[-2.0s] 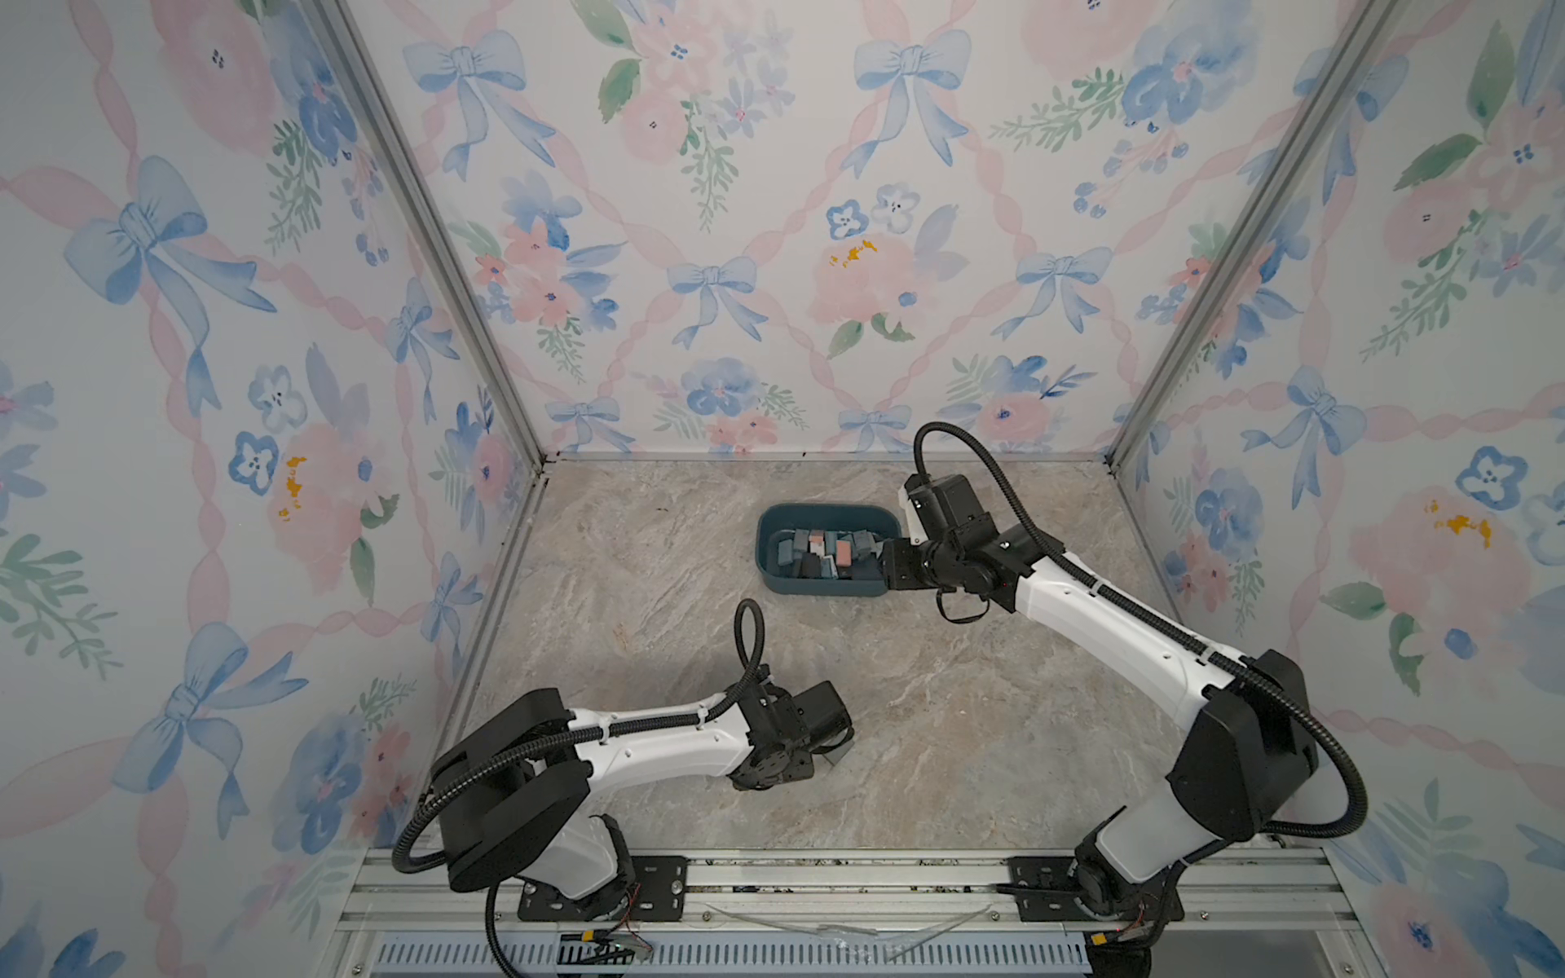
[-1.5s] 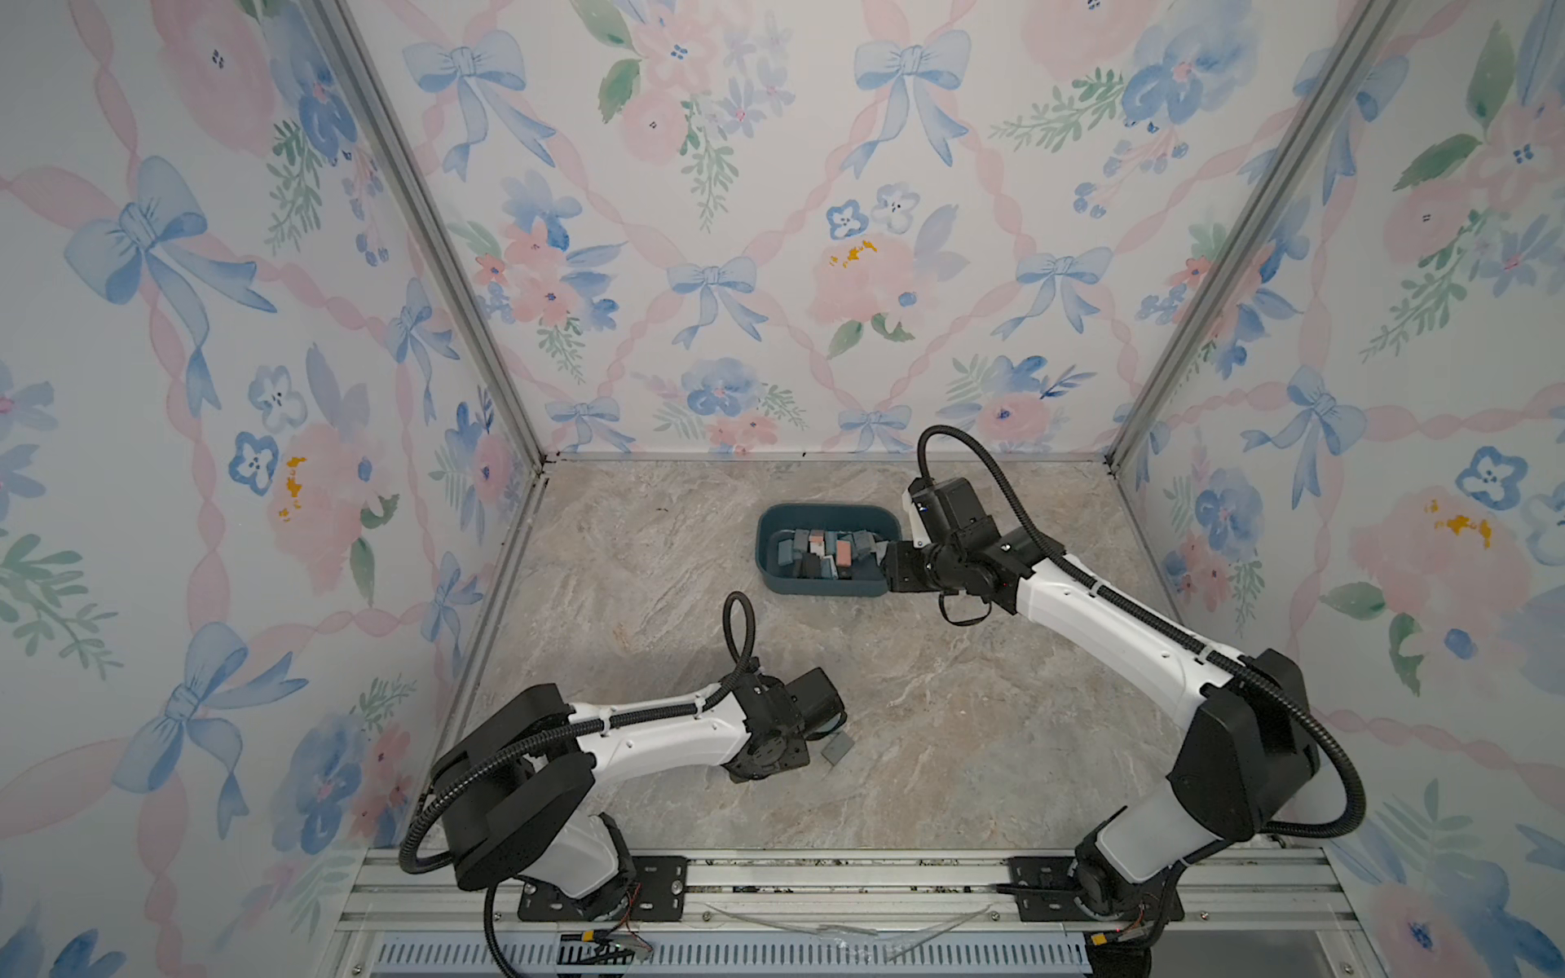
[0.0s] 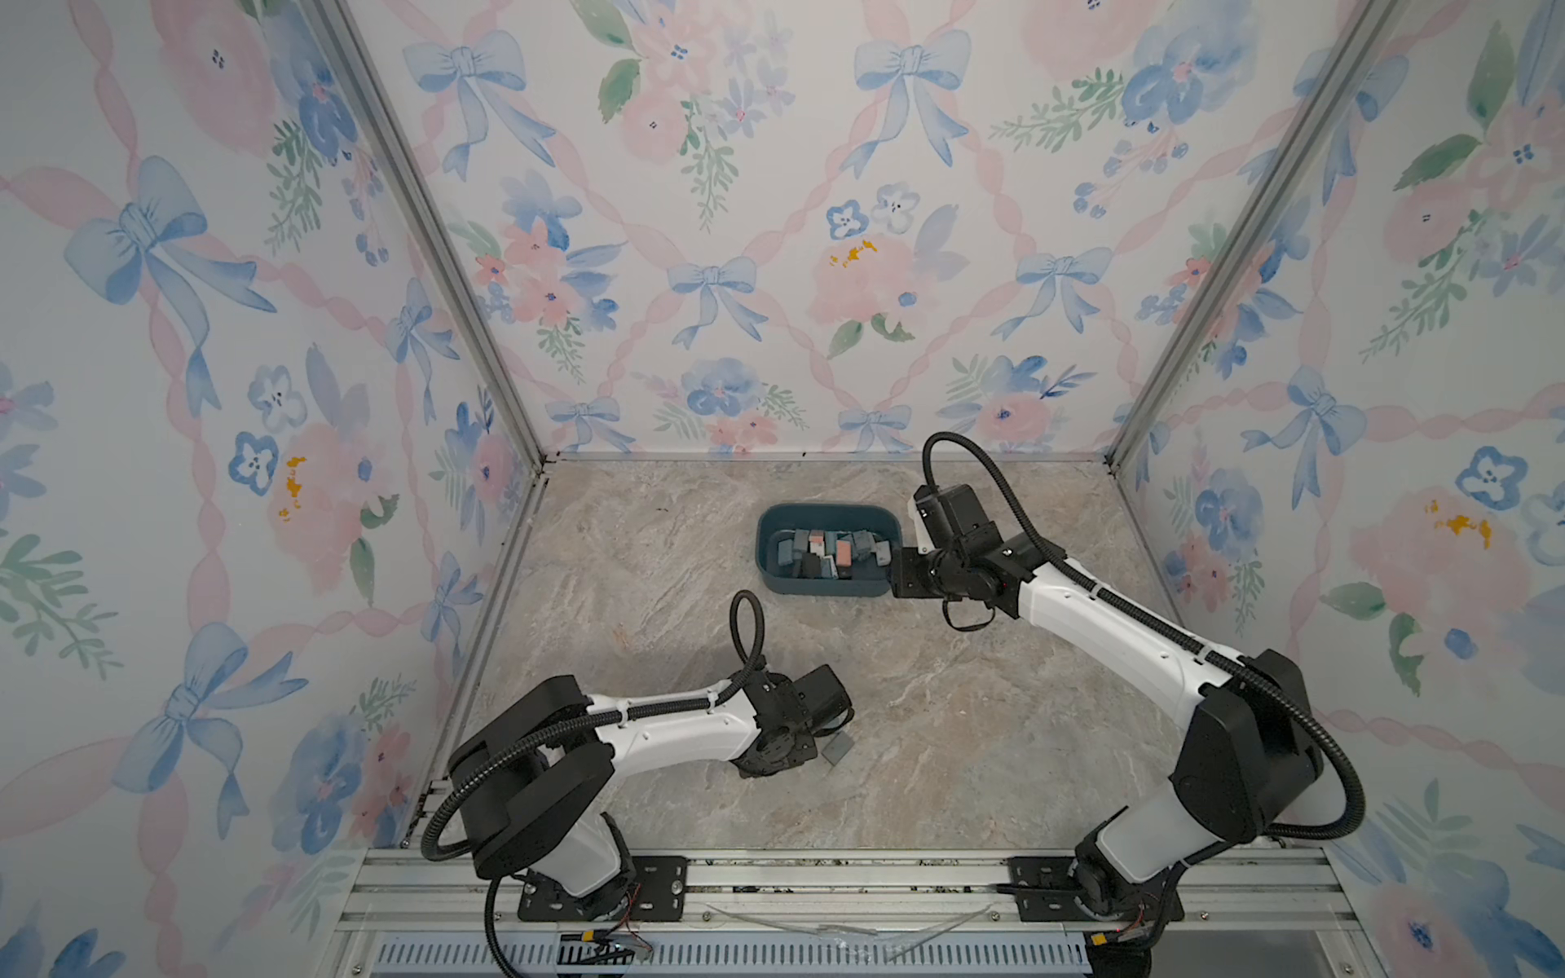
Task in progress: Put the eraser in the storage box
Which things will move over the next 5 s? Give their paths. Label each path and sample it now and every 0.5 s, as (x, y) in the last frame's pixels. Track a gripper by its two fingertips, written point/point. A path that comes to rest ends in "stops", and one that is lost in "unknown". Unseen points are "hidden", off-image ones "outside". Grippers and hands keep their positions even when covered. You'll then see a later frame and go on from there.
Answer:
robot's left gripper: (772, 755)/(784, 752) (773, 754)/(784, 750) (788, 654)/(799, 650) (825, 543)/(836, 541) (825, 552)/(847, 549) (796, 530)/(830, 526) (745, 547)/(783, 541) (738, 553)/(776, 546) (736, 560)/(774, 553) stops
robot's right gripper: (888, 573)/(917, 573) (889, 572)/(917, 572) (901, 568)/(930, 569) (911, 595)/(940, 597) (916, 605)/(948, 607) (863, 681)/(903, 674) (839, 751)/(885, 735) (822, 758)/(869, 742) (824, 754)/(867, 742) (839, 752)/(875, 741) (840, 753)/(876, 735)

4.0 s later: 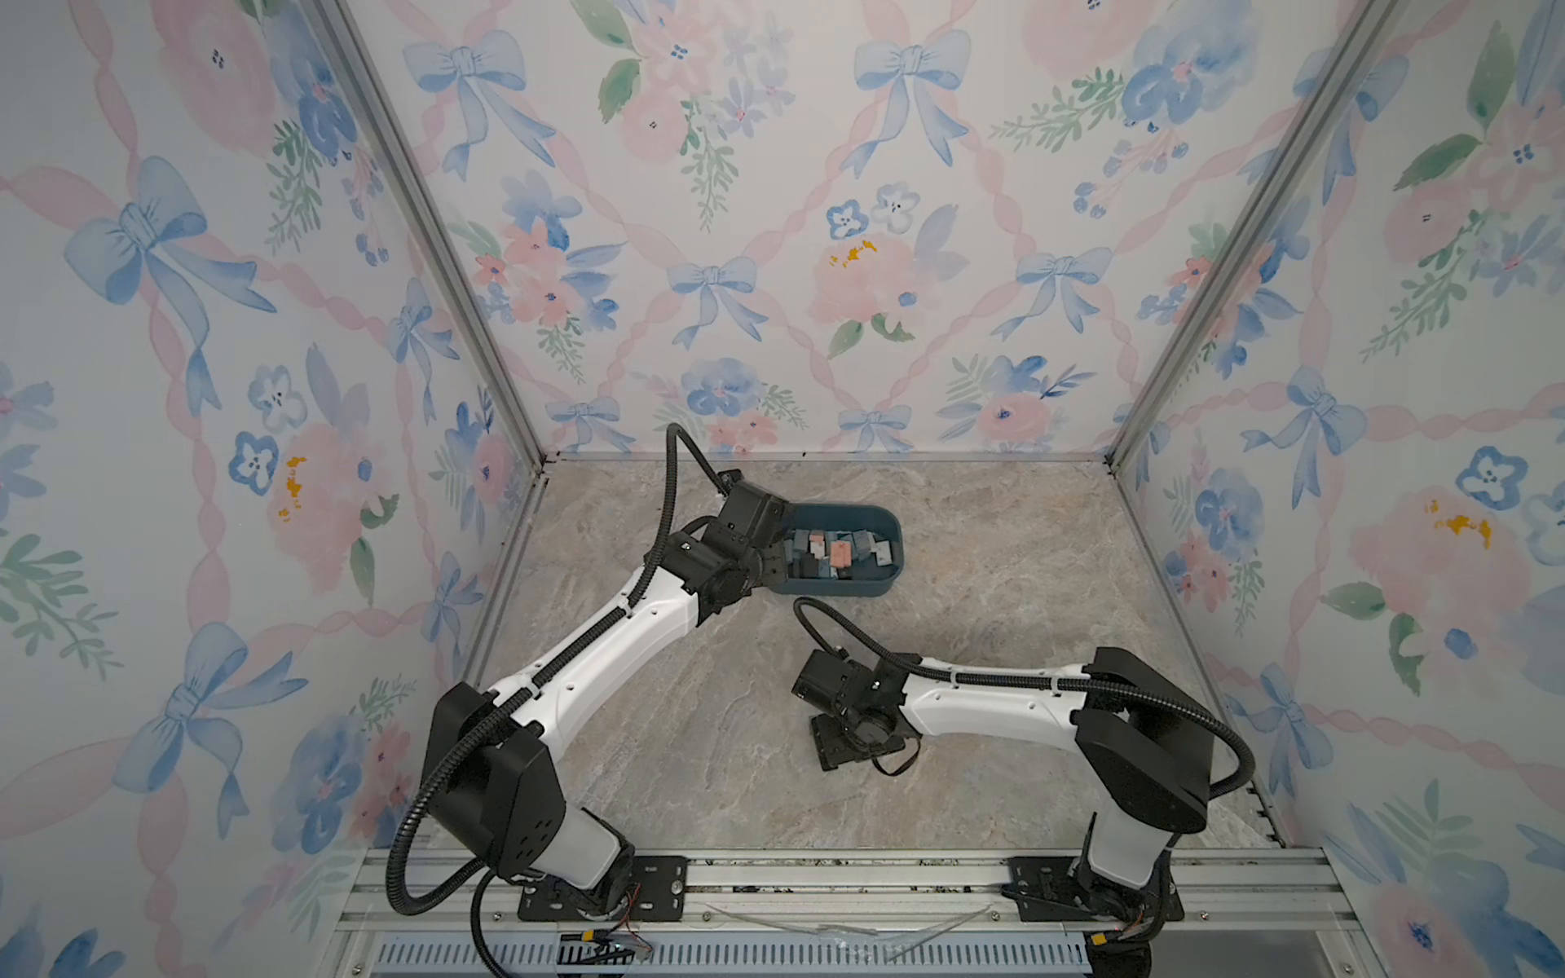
robot's left gripper: (736, 560)/(774, 553) (734, 561)/(772, 555) (730, 566)/(768, 559) (724, 567)/(762, 560) (722, 568)/(761, 562) (717, 574)/(755, 568) (707, 598)/(745, 591) (711, 621)/(748, 612) (768, 668)/(808, 663) (800, 710)/(840, 709) (806, 717)/(852, 716)
robot's right gripper: (824, 754)/(867, 742) (839, 752)/(875, 741) (840, 753)/(876, 735) (844, 756)/(869, 738) (846, 750)/(870, 735) (860, 697)/(885, 688) (833, 568)/(857, 564) (806, 558)/(838, 552) (835, 553)/(872, 546) (910, 561)/(950, 561) (937, 572)/(976, 575)

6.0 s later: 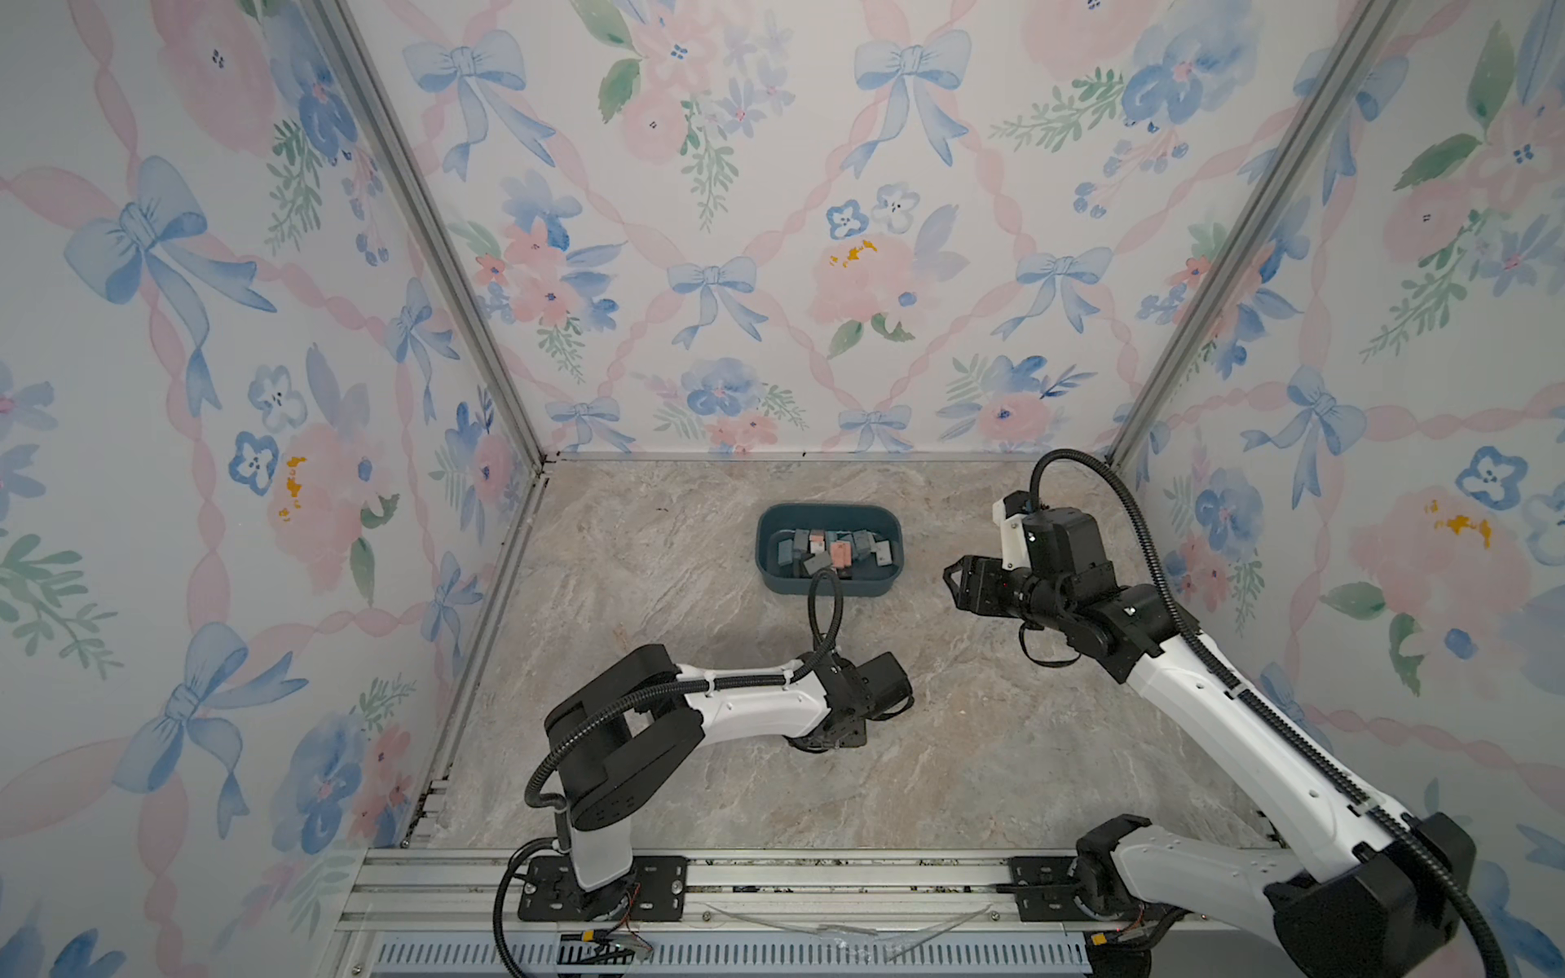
robot's left gripper: (809, 727)/(838, 727) (811, 726)/(836, 726) (822, 676)/(845, 674) (828, 565)/(852, 563) (839, 610)/(869, 610) (827, 629)/(867, 633) stops

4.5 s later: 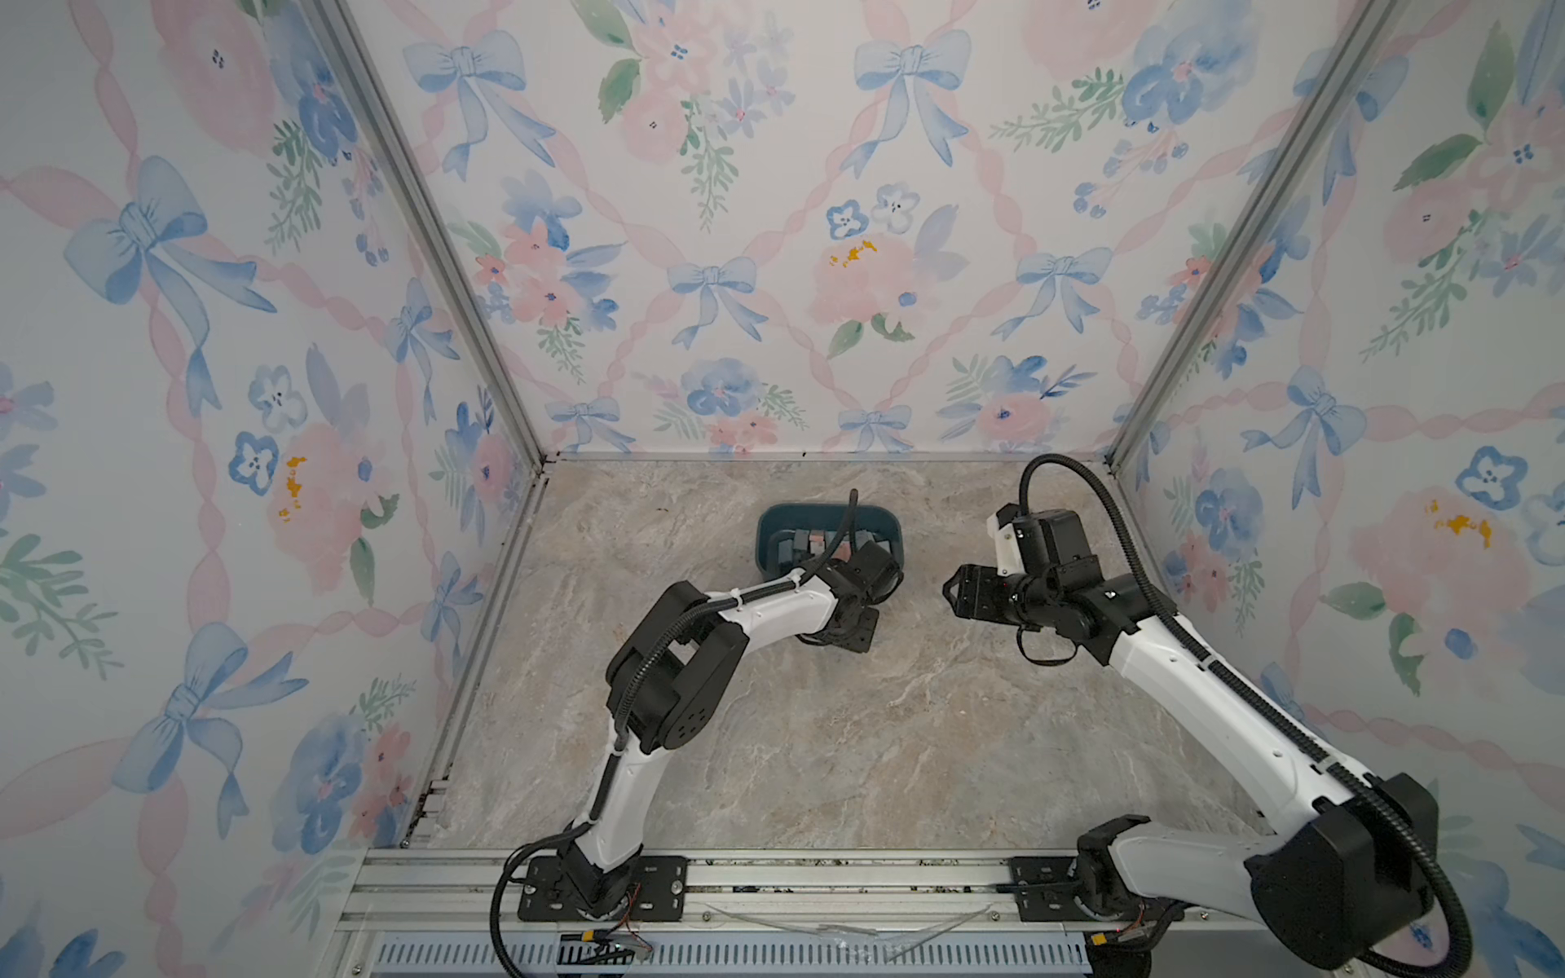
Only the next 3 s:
robot's left gripper: (834, 632)/(856, 638) (833, 626)/(856, 633) (826, 549)/(852, 551) (790, 554)/(846, 553) (636, 577)/(699, 563) (581, 628)/(643, 614) (606, 612)/(665, 609)
robot's right gripper: (945, 589)/(985, 595) (945, 589)/(985, 595) (944, 590)/(984, 595) (953, 595)/(1008, 604) (1038, 627)/(1097, 644) (1032, 590)/(1090, 600) (1012, 589)/(1070, 594)

